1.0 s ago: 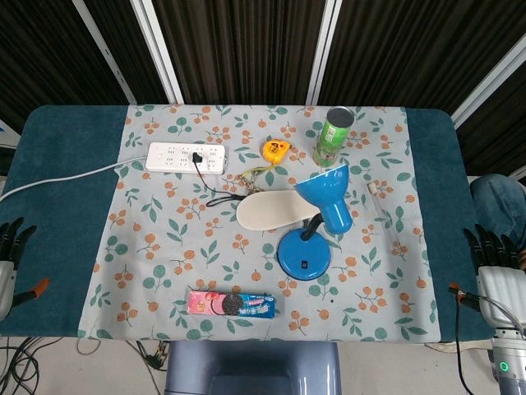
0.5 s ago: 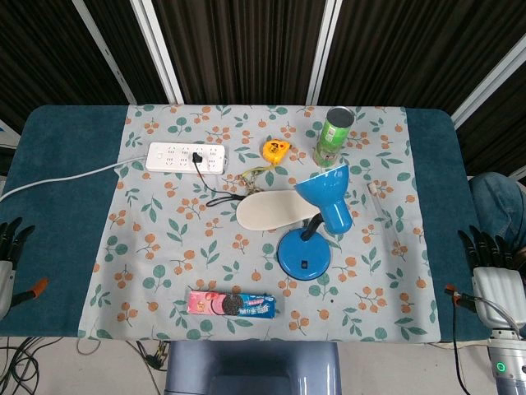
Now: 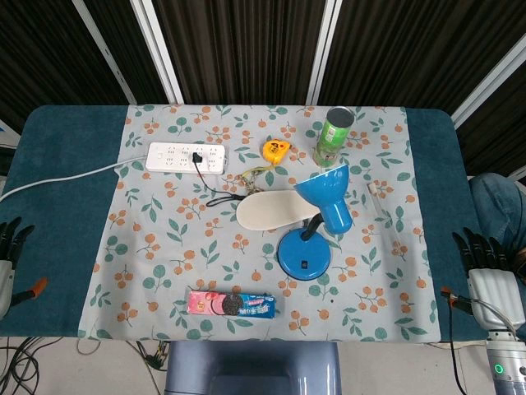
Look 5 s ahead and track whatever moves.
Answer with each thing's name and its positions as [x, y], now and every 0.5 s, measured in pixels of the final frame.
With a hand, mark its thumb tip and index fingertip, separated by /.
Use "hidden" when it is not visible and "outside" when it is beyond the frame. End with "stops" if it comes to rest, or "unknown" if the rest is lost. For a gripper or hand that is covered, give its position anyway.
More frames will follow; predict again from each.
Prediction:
right robot hand: [443, 289]/[453, 233] [426, 293]/[425, 243] [385, 289]/[372, 251] [353, 292]/[335, 256] [334, 295]/[317, 262] [325, 296]/[303, 263] [322, 296]/[303, 263] [321, 296]/[302, 263] [321, 292]/[301, 259] [342, 283]/[327, 246] [400, 287]/[394, 236]

